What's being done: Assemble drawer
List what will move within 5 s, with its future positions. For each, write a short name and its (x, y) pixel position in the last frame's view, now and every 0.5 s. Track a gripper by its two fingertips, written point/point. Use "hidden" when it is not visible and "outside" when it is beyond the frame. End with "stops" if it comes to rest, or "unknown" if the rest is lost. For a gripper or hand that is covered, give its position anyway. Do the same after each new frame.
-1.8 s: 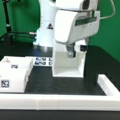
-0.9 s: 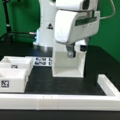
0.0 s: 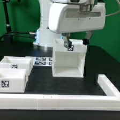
white drawer housing: (69, 58) (69, 58) (69, 58) (69, 58) (69, 58) (69, 58) (69, 58) (69, 58) (69, 61) (71, 66) (73, 69)
robot gripper: (70, 48)/(85, 45) (69, 44)/(87, 43) (72, 40)/(92, 40) (72, 43)/(92, 42) (73, 45)/(92, 45) (74, 47)/(91, 48) (80, 48)/(87, 48) (82, 48)/(84, 48) (83, 50)/(85, 50) (87, 55)/(89, 55) (89, 57)/(92, 57)

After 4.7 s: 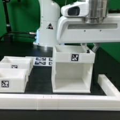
white drawer housing: (73, 69) (72, 70) (72, 70) (73, 71) (76, 71) (82, 71) (88, 72) (91, 72) (94, 74) (95, 75) (96, 75)
robot gripper: (89, 57)/(92, 57) (89, 58)/(93, 58) (90, 58)/(94, 59) (91, 62)/(94, 63) (90, 62)/(93, 64) (92, 63)/(94, 64) (94, 63)/(95, 65) (95, 63)/(96, 65) (97, 66)/(99, 68) (99, 68)/(101, 70) (98, 66)/(105, 73)

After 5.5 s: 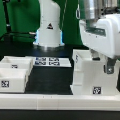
robot gripper: (97, 65)/(108, 74) (88, 52)/(104, 56) (76, 50)/(98, 52) (48, 51)/(76, 49) (41, 53)/(68, 52) (32, 58)/(58, 58) (25, 70)/(50, 70) (24, 70)/(49, 71) (19, 72)/(43, 73) (16, 75)/(40, 76) (16, 81)/(40, 82)

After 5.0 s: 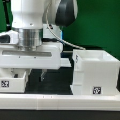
white drawer with knob: (11, 80) (11, 80) (13, 80) (13, 80) (17, 75) (21, 73) (28, 77) (35, 79) (42, 80) (49, 81) (50, 82)
robot gripper: (16, 81)/(40, 82) (21, 81)/(35, 82) (26, 81)/(30, 81) (26, 81)/(30, 81) (32, 76)/(35, 76) (36, 73)/(39, 72) (38, 75)/(41, 74) (39, 76)/(41, 75) (39, 77)/(41, 75) (40, 78)/(41, 76) (42, 79)/(43, 77)

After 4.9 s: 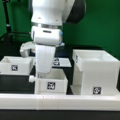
white drawer with knob: (50, 82) (51, 83) (53, 83) (56, 84) (60, 85) (63, 86) (64, 86) stops
robot gripper: (42, 79)/(42, 77) (44, 80)/(44, 78) (46, 81)/(46, 79) (48, 82)/(48, 80) (52, 83)/(52, 81) (54, 83)/(54, 81) stops

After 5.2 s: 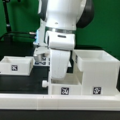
white drawer with knob: (64, 85) (63, 85) (63, 85) (63, 86) (63, 86) (64, 86) (66, 87) (67, 87) stops
robot gripper: (54, 84)/(54, 82) (54, 84)/(54, 82) (53, 84)/(53, 82) (53, 84)/(53, 82) (53, 84)/(53, 82) (54, 84)/(54, 82) (57, 85)/(56, 82) (59, 85)/(59, 83) (59, 85)/(58, 82) (58, 84)/(57, 78) (57, 82)/(56, 74)

